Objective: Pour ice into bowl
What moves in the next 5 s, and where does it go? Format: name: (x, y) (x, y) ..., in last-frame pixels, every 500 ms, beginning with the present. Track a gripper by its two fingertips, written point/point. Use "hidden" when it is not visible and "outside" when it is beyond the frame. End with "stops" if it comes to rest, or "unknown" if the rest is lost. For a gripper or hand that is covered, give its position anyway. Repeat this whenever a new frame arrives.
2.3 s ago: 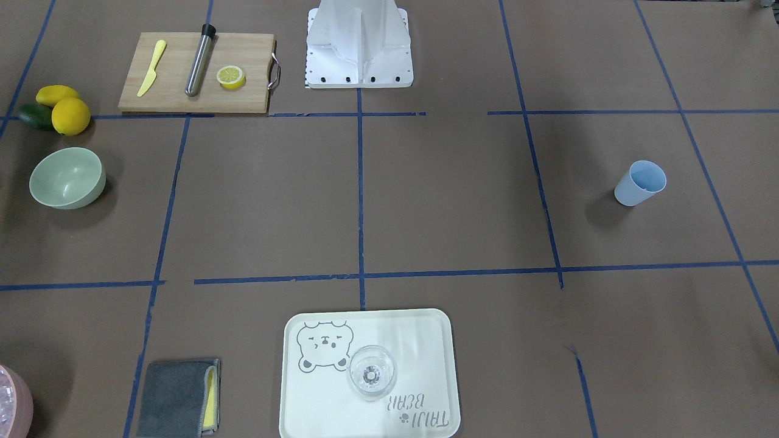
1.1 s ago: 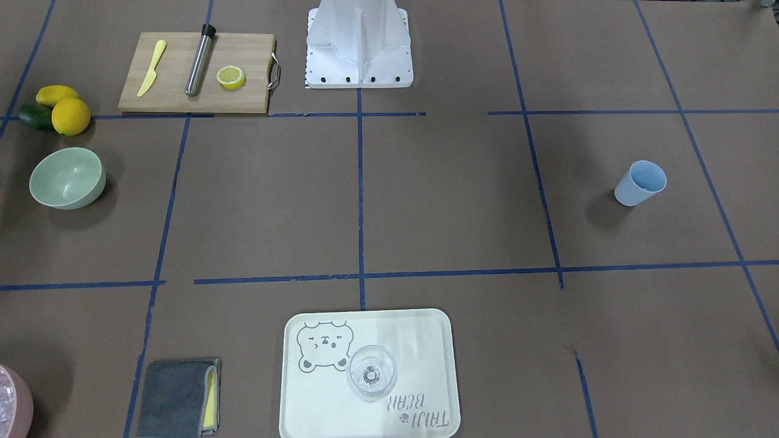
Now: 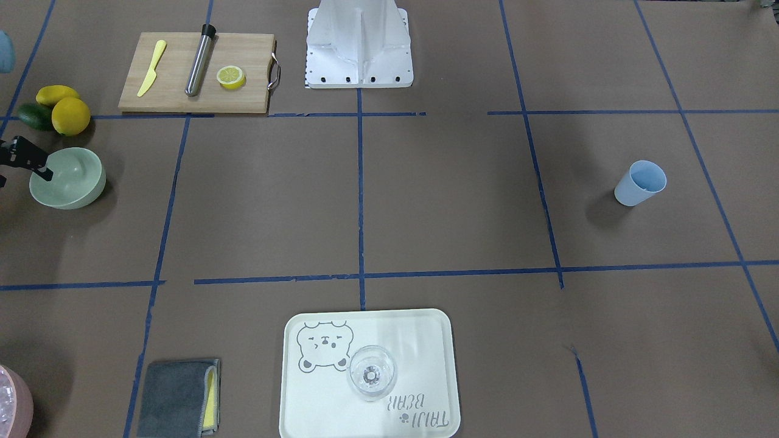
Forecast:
light green bowl: (67, 178) (67, 178) (73, 179) (94, 181) (185, 178) (322, 171) (375, 176) (427, 183) stops
robot's left gripper: outside outside outside outside outside outside/(756, 185) (765, 210)/(711, 192) (706, 180)/(660, 171) (681, 158)/(640, 156) (675, 150)/(635, 148) (674, 156)/(634, 156)
robot's right gripper: (49, 178)/(6, 184) (65, 179)/(26, 183) (48, 184)/(36, 185) (53, 185)/(51, 186) (168, 187)/(165, 187) (315, 176)/(313, 176) (384, 184)/(382, 184) (396, 182)/(394, 182) (410, 179)/(395, 177) (421, 180)/(381, 176) (408, 185)/(367, 182)

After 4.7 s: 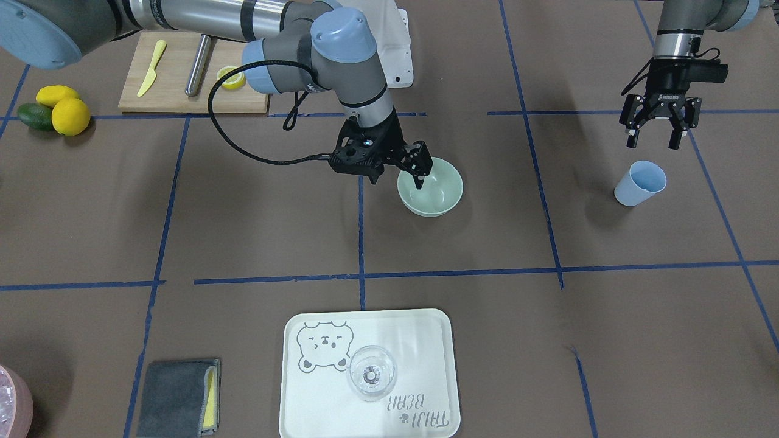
light blue cup: (640, 183) (640, 183) (640, 183) (640, 183) (642, 184) (645, 186) (646, 186) (642, 180) (585, 172) (531, 166) (502, 167)
robot's left gripper: (672, 150)/(633, 149) (669, 163)/(629, 164) (662, 175)/(622, 177) (656, 185)/(616, 188) (658, 190)/(618, 194) (665, 198)/(626, 204) (663, 204)/(629, 209) (654, 202)/(622, 203) (590, 196)/(553, 194) (525, 186)/(493, 185) (481, 181)/(462, 184)
robot's right gripper: (418, 185)/(377, 180) (402, 184)/(361, 180) (389, 178)/(348, 175) (385, 172)/(343, 170) (383, 171)/(342, 169) (382, 170)/(341, 168) (383, 167)/(342, 166) (381, 164)/(339, 163) (335, 163)/(294, 163) (286, 173)/(246, 172) (255, 186)/(216, 181)

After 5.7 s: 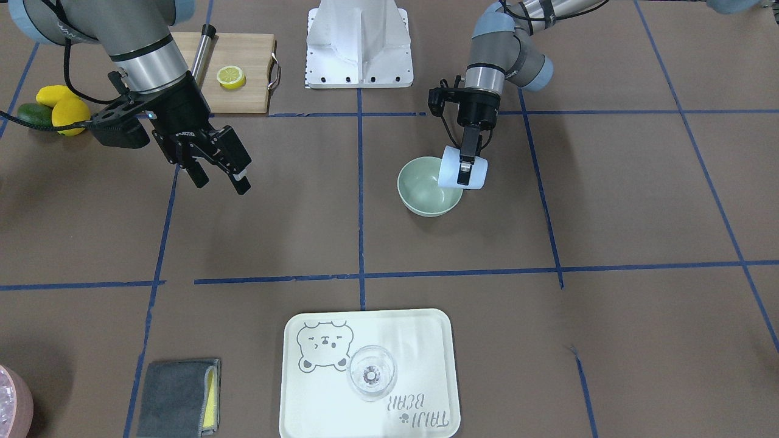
light blue cup: (463, 169) (462, 169) (461, 168) (483, 166) (511, 164) (540, 162) (584, 166) (629, 170) (657, 174) (654, 177) (650, 178)
robot's left gripper: (462, 186)/(464, 190) (460, 187)/(470, 191) (457, 185)/(469, 189) (466, 186)/(469, 188) (506, 190)/(486, 187) (556, 183)/(523, 181) (611, 187)/(576, 190) (657, 191)/(624, 192) (670, 194)/(639, 196) (662, 196)/(632, 198) (656, 197)/(627, 199)
robot's right gripper: (245, 192)/(207, 186) (243, 195)/(204, 189) (242, 199)/(204, 192) (251, 196)/(213, 189) (256, 196)/(218, 189) (258, 195)/(219, 189) (261, 194)/(222, 188) (262, 194)/(223, 188) stops

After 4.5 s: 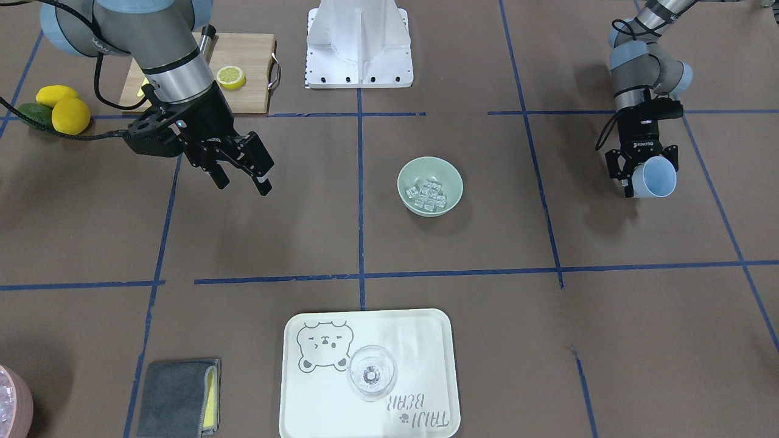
light blue cup: (654, 178) (649, 178) (645, 179) (642, 178) stops
robot's left gripper: (662, 196)/(631, 198) (656, 197)/(626, 199) (658, 194)/(620, 196) (656, 192)/(615, 193) (657, 172)/(615, 168) (661, 149)/(623, 135) (714, 168)/(671, 152) outside/(726, 205) outside/(735, 228) outside/(733, 225) outside/(734, 220)
robot's right gripper: (266, 193)/(227, 187) (267, 192)/(228, 186) (269, 189)/(230, 184) (270, 188)/(231, 183) (271, 187)/(232, 182) (281, 180)/(242, 176) (329, 162)/(289, 156) (388, 155)/(349, 149) (413, 170)/(376, 161) (416, 179)/(383, 170) (413, 183)/(387, 177)

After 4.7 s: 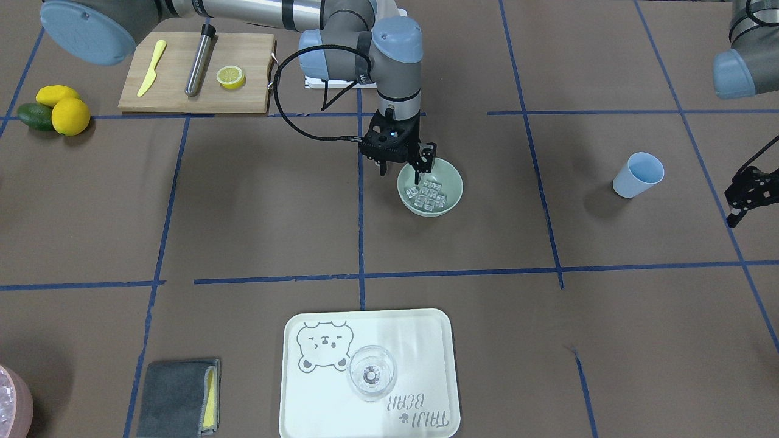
light green bowl: (430, 186) (408, 180) (387, 174) (332, 172) (237, 175) (142, 179) (105, 183) (106, 187) stops
ice cubes: (426, 196) (407, 189) (389, 182) (337, 179) (246, 181) (155, 184) (119, 188) stops
robot's left gripper: outside/(733, 225) outside/(735, 216) outside/(736, 210) outside/(734, 206) outside/(731, 206) outside/(731, 206) outside/(731, 205) outside/(731, 206) outside/(732, 206) outside/(732, 207) outside/(774, 202)
robot's right gripper: (415, 181)/(384, 173) (408, 183)/(395, 180) (398, 180)/(397, 180) (294, 165)/(292, 165) (166, 176)/(164, 176) (88, 186)/(86, 186) (80, 190)/(78, 190) (82, 194)/(80, 194) (90, 192)/(82, 192) (72, 181)/(38, 185) outside

